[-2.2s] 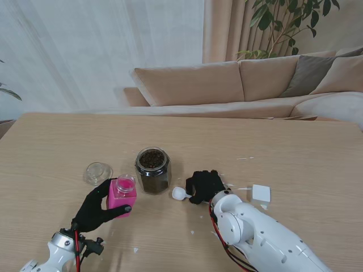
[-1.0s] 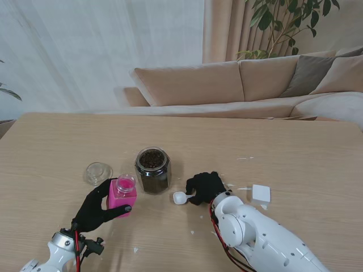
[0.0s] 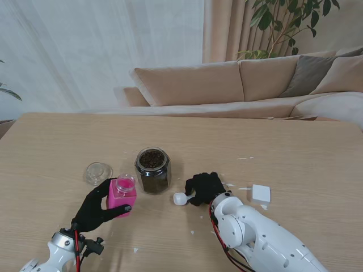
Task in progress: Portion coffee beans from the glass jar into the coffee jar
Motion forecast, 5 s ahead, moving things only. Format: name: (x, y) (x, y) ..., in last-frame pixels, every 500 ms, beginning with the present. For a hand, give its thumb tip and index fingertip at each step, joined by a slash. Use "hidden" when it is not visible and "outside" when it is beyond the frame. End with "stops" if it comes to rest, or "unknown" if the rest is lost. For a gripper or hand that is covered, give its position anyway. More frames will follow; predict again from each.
pink square coffee jar: (123, 197) (123, 197) (123, 197) (123, 197) (123, 197) (123, 196) (121, 196) (119, 195) (118, 192) (116, 190) (117, 189)
small white scoop: (184, 198) (185, 202) (185, 200) (184, 199) (183, 198) (181, 194) (180, 188) (178, 178) (171, 162) (160, 152) (157, 152)
left hand: (130, 208)/(116, 179) (130, 209)/(116, 179) (130, 209)/(116, 179) (130, 209)/(116, 179) (130, 209)/(116, 179) (130, 208)/(116, 179) (129, 207)/(114, 178) (127, 206)/(113, 177) (125, 204)/(111, 175) (124, 201)/(110, 173) (125, 201)/(111, 173)
right hand: (189, 200)/(188, 194) (192, 202)/(191, 197) (193, 201)/(192, 195) (193, 199)/(192, 194) (191, 198)/(190, 194) (189, 195)/(189, 190) (188, 189)/(188, 185) (186, 179)/(187, 174) (178, 161)/(179, 157) (165, 151)/(166, 146) (161, 151)/(160, 145)

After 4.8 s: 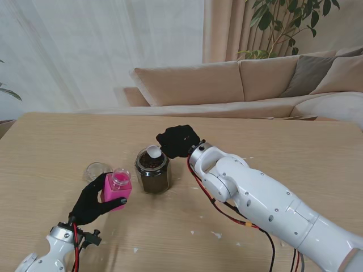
pink square coffee jar: (117, 189) (117, 189) (117, 189) (117, 189) (122, 190) (126, 190) (128, 189) (131, 188) (133, 188) stops
small white scoop: (157, 150) (158, 154) (155, 158) (156, 156) (157, 154) (156, 151) (154, 148) (151, 153) (150, 157) stops
left hand: (125, 201)/(111, 173) (125, 201)/(111, 173) (125, 200)/(111, 173) (125, 200)/(111, 173) (130, 200)/(116, 173) (134, 200)/(119, 173) (136, 199)/(121, 173) (138, 198)/(123, 172) (141, 197)/(126, 172) (143, 197)/(128, 171) (144, 195)/(128, 170)
right hand: (161, 149)/(161, 143) (161, 154)/(159, 148) (159, 155)/(158, 150) (161, 156)/(161, 151) (163, 153)/(163, 149) (163, 151)/(164, 146) (161, 148)/(163, 143) (159, 153)/(160, 148) (158, 157)/(159, 151) stops

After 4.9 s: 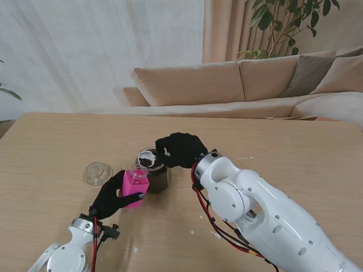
right hand: (158, 158)/(159, 152) (156, 158)/(157, 152) (156, 158)/(156, 151) (155, 158)/(155, 151) (154, 158)/(153, 150) (154, 157)/(152, 149) stops

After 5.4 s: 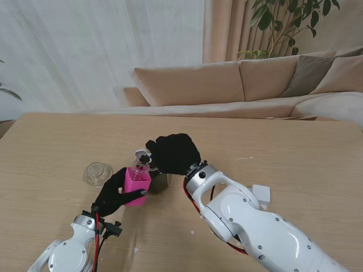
pink square coffee jar: (138, 184) (138, 184) (138, 183) (138, 183) (139, 183) (139, 183) (139, 183) (132, 184) (126, 186) (125, 185) (124, 184)
small white scoop: (147, 155) (147, 156) (146, 156) (147, 154) (147, 156) (146, 159) (147, 155) (153, 147) (161, 146) (160, 148) (159, 154)
left hand: (145, 192)/(129, 168) (145, 192)/(130, 168) (146, 192)/(130, 168) (146, 191)/(130, 167) (147, 192)/(130, 167) (147, 192)/(130, 167) (146, 192)/(130, 167) (140, 193)/(124, 168) (134, 197)/(119, 169) stops
right hand: (152, 158)/(149, 148) (151, 158)/(148, 148) (151, 159)/(147, 149) (152, 157)/(148, 147) (151, 159)/(147, 149) (151, 161)/(146, 151) (152, 158)/(148, 148) (158, 150)/(155, 140) (165, 147)/(163, 138) (164, 148)/(161, 140) (162, 153)/(160, 146)

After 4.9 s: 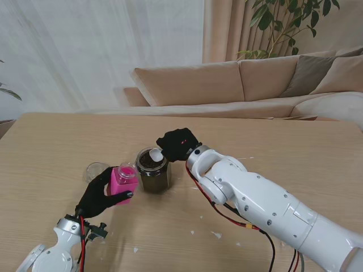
pink square coffee jar: (124, 184) (124, 184) (124, 184) (125, 184) (128, 184) (132, 184) (136, 184) stops
small white scoop: (159, 154) (157, 158) (155, 160) (157, 157) (160, 152) (161, 149) (155, 152) (151, 155) stops
left hand: (132, 194)/(117, 167) (132, 194)/(117, 167) (132, 194)/(117, 167) (133, 194)/(118, 167) (136, 194)/(121, 167) (139, 194)/(125, 168) (143, 193)/(128, 168) (144, 193)/(129, 167) (145, 192)/(130, 167) stops
right hand: (163, 152)/(160, 145) (161, 156)/(159, 149) (160, 158)/(159, 152) (163, 155)/(164, 150) (166, 151)/(168, 146) (166, 148)/(168, 143) (160, 151)/(161, 145) (157, 155)/(156, 147) (155, 158)/(153, 148) (154, 158)/(151, 148) (153, 158)/(150, 148)

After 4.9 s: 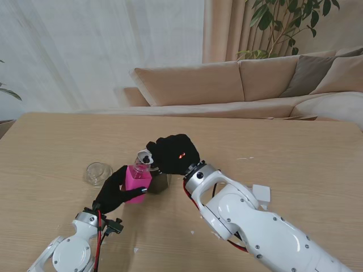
pink square coffee jar: (138, 182) (139, 181) (139, 181) (139, 181) (138, 181) (129, 177) (123, 174) (121, 173) (121, 173) (122, 174) (124, 175)
small white scoop: (149, 156) (148, 156) (148, 157) (148, 157) (151, 147) (155, 149) (157, 151) (155, 156) (153, 160) (156, 156) (158, 151)
left hand: (146, 190)/(130, 165) (147, 190)/(130, 165) (147, 189)/(130, 165) (147, 189)/(130, 165) (146, 189)/(130, 164) (137, 186)/(121, 160) (132, 184)/(115, 158) (130, 183)/(113, 157) (130, 184)/(113, 158) (131, 184)/(115, 158) (133, 185)/(116, 159)
right hand: (153, 158)/(150, 148) (153, 158)/(149, 148) (153, 158)/(149, 148) (152, 158)/(149, 148) (157, 148)/(154, 139) (160, 149)/(158, 140) (161, 150)/(159, 142) (158, 154)/(155, 147) (157, 158)/(157, 152) (161, 155)/(161, 150) (163, 150)/(165, 146)

